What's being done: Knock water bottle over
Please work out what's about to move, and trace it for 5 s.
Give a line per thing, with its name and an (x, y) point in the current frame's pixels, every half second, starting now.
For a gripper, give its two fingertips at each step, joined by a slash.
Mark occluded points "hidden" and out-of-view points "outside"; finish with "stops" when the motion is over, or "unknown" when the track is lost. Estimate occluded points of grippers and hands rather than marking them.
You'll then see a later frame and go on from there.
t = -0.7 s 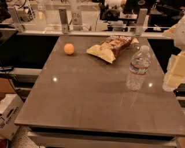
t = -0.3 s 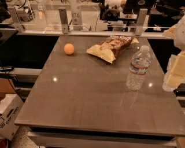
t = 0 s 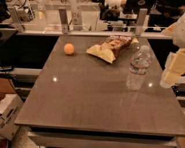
clear plastic water bottle: (139, 69) (139, 69) (139, 69) (139, 69) (139, 69) (138, 70) (138, 70) (137, 69) (137, 69) (139, 73) (139, 76)
robot gripper with yellow fingers: (164, 85)/(161, 33) (159, 81)/(159, 33) (156, 80)/(157, 36) (152, 81)/(154, 39) (148, 84)/(150, 42) (140, 80)/(144, 48) (133, 75)/(138, 54) (131, 72)/(135, 56) (130, 72)/(132, 57) (131, 80)/(128, 63) (133, 86)/(126, 68)

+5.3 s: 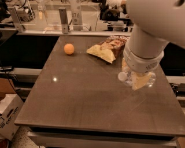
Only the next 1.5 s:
clear plastic water bottle: (138, 78) (136, 81) (134, 83) (125, 88)
robot gripper with yellow fingers: (134, 89)/(125, 71) (133, 92)/(123, 75) (130, 95)/(120, 79) (136, 104)/(112, 75)

